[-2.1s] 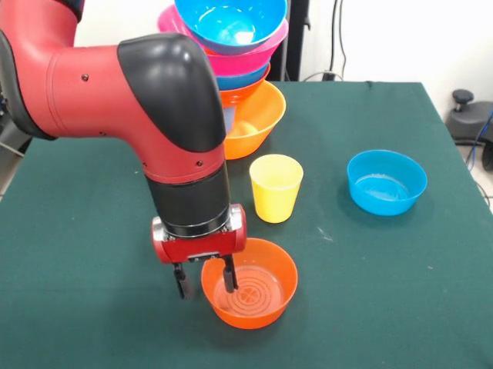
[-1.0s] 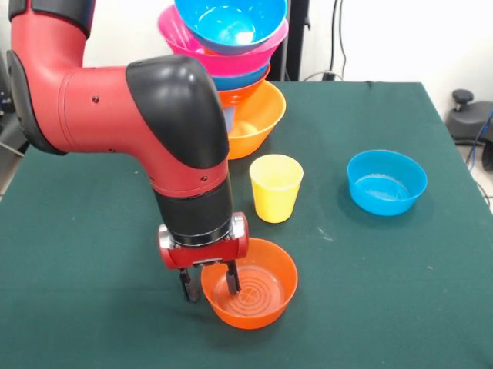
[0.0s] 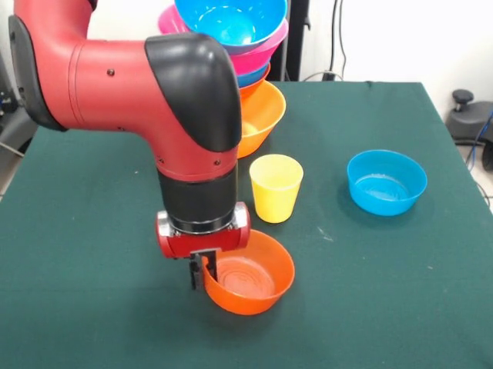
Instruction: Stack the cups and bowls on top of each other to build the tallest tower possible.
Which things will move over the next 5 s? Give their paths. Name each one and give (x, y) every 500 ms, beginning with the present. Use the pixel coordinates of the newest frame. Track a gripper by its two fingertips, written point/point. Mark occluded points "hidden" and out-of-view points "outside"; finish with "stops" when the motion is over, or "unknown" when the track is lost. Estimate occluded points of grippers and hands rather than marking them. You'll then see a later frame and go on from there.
small red-orange bowl: (247, 271) (220, 250) (187, 217) (199, 185) (209, 158) (216, 108) (206, 36) (203, 3) (236, 2) (240, 1) (235, 1)
gripper: (208, 287)/(208, 287) (178, 264)/(178, 264) (146, 231)/(146, 231) (155, 202)/(155, 202) (161, 173)/(161, 173) (167, 128)/(167, 128) (155, 54)/(155, 54) (151, 17)/(151, 17) (192, 14)/(192, 14) (201, 12)/(201, 12) (199, 15)/(199, 15)

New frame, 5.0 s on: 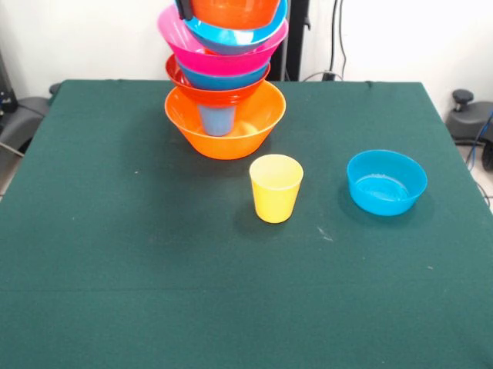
small red-orange bowl: (235, 1) (239, 1) (241, 2) (238, 6) (235, 12) (233, 15) (234, 15) (234, 12) stops
gripper: (198, 15)/(198, 15) (203, 15)/(203, 15) (204, 19)/(204, 19) (204, 22)/(204, 22) (200, 28)/(200, 28) (199, 30)/(199, 30) (201, 30)/(201, 30) (202, 28)/(202, 28) (200, 27)/(200, 27) (201, 26)/(201, 26) (206, 27)/(206, 27)

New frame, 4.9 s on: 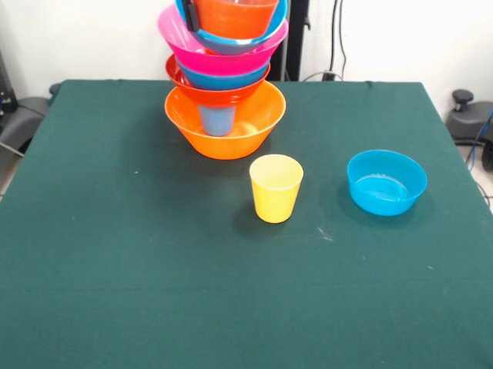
small red-orange bowl: (236, 11) (238, 12) (239, 12) (238, 14) (238, 14) (234, 53) (234, 134) (145, 261) (104, 310) stops
large blue bowl: (231, 16) (231, 16) (230, 16) (230, 16) (230, 16) (233, 44) (234, 127) (224, 244) (253, 290) (273, 292) (276, 293)
large pink bowl: (223, 37) (223, 37) (223, 37) (223, 37) (223, 37) (227, 45) (233, 66) (237, 74) (240, 75) stops
yellow cup: (276, 188) (276, 188) (276, 188) (276, 188) (276, 188) (274, 189) (266, 192) (265, 217) (267, 220) (253, 212) (245, 209)
orange cup: (225, 50) (225, 50) (225, 50) (225, 50) (225, 50) (227, 63) (231, 98) (235, 111) (240, 109) (248, 109) (242, 109)
large orange bowl: (225, 117) (225, 117) (225, 117) (225, 117) (225, 117) (225, 117) hidden (237, 115) stops
gripper: (204, 27)/(204, 27) (209, 27)/(209, 27) (209, 28)/(209, 28) (209, 29)/(209, 29) (210, 29)/(209, 29) (222, 24)/(195, 33) (222, 23)/(194, 32) (225, 20)/(197, 29) (227, 22)/(200, 31) (228, 23)/(201, 32) (248, 53)/(219, 63)

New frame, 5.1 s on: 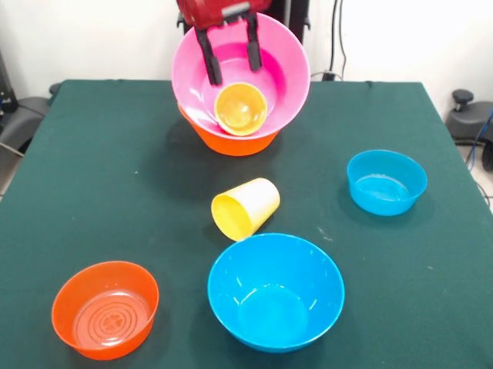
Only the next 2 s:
yellow cup: (245, 209) (252, 211) (267, 216) (276, 220) (273, 218)
gripper: (252, 61)/(224, 71) (263, 117)/(233, 128) (243, 166)/(209, 178) (223, 214)/(186, 225) (220, 235)/(184, 246)

